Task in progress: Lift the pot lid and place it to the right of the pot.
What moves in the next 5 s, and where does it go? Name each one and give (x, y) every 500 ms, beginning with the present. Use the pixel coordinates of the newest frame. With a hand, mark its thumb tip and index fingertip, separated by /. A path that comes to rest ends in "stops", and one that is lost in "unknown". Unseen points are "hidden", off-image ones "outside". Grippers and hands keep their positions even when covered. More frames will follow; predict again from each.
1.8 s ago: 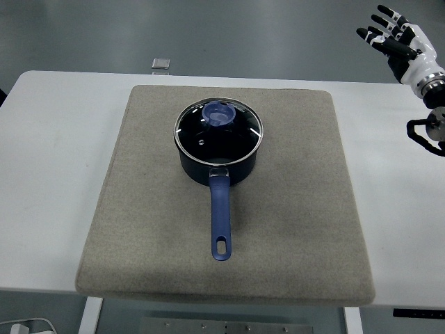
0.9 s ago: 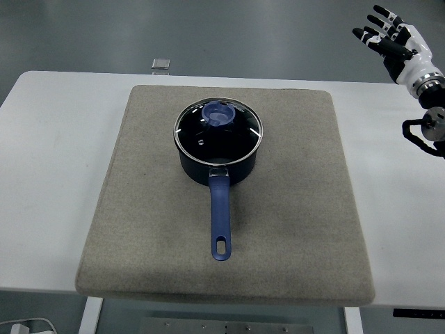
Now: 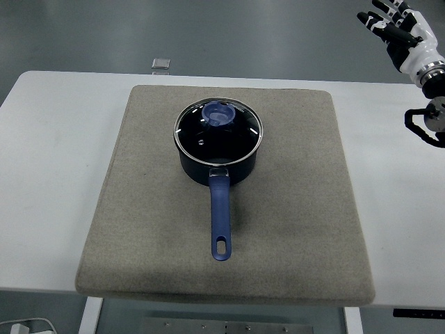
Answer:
white and black robot hand: (359, 15)/(380, 0) (343, 28)/(365, 6) (337, 32)/(361, 10) (318, 43)/(339, 14) (298, 50)/(308, 11) (267, 58)/(258, 8) (228, 80)/(197, 25) (211, 105)/(166, 58) (209, 124)/(152, 91) (226, 132)/(171, 106) (237, 132)/(183, 109)

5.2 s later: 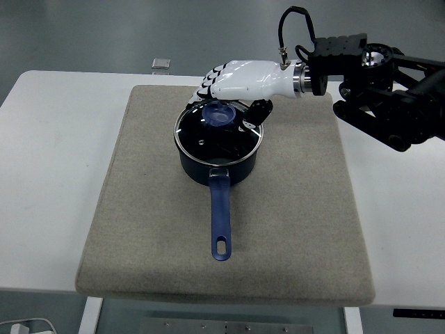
glass lid with blue knob: (218, 131) (218, 131) (218, 131) (218, 131) (218, 131) (218, 131) (216, 131) (213, 132) (210, 133) (215, 134) (234, 133)
white and black robot hand: (241, 130)/(187, 107) (247, 131)/(195, 107) (249, 129)/(198, 105) (248, 127)/(197, 103) (248, 128)/(197, 105) (248, 129)/(197, 107) (247, 130)/(195, 109) (241, 131)/(189, 113) (237, 132)/(187, 116) (224, 136)/(198, 129) (223, 135)/(202, 131)

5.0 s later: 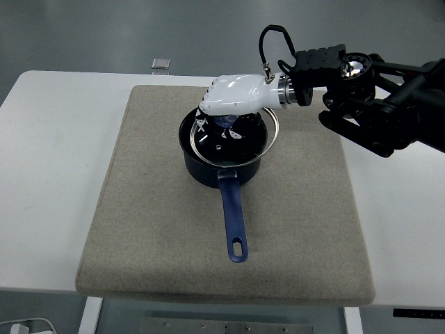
glass lid with blue knob: (234, 133) (231, 133) (230, 133) (230, 133) (229, 133) (228, 133) (227, 132) (224, 131) (225, 132) (224, 125) (235, 107)
white and black robot hand: (223, 136)/(202, 131) (216, 130)/(196, 126) (219, 135)/(180, 124) (228, 135)/(178, 119) (236, 132)/(183, 115) (242, 129)/(189, 112) (244, 128)/(193, 113) (245, 129)/(200, 116) (241, 128)/(205, 118) (239, 120)/(203, 111) (247, 104)/(214, 93)

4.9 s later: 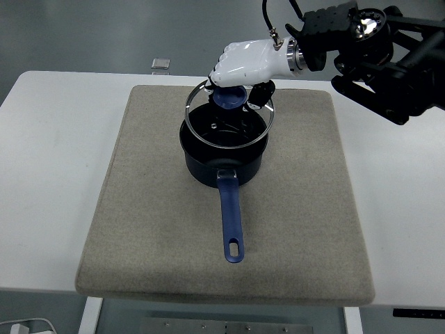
glass lid with blue knob: (230, 113) (252, 84) (286, 66) (319, 71) (323, 98) (319, 116) (315, 126) (312, 132) (310, 133) stops
white and black robot hand: (244, 109)/(208, 98) (260, 83)/(234, 75) (292, 66)/(269, 55) (325, 71)/(303, 60) (328, 98)/(308, 86) (325, 116)/(305, 104) (320, 126)/(301, 115) (319, 132)/(300, 121) (317, 133)/(299, 122) (321, 138)/(288, 109) (331, 129)/(292, 98)

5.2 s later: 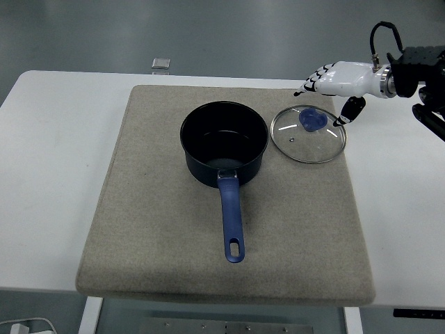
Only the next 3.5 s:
white and black robot hand: (334, 125)/(295, 95) (334, 97)/(294, 64) (308, 50)/(296, 1) (304, 19)/(299, 0) outside (305, 13)/(317, 0) (301, 15)/(318, 0) (296, 24)/(314, 0)

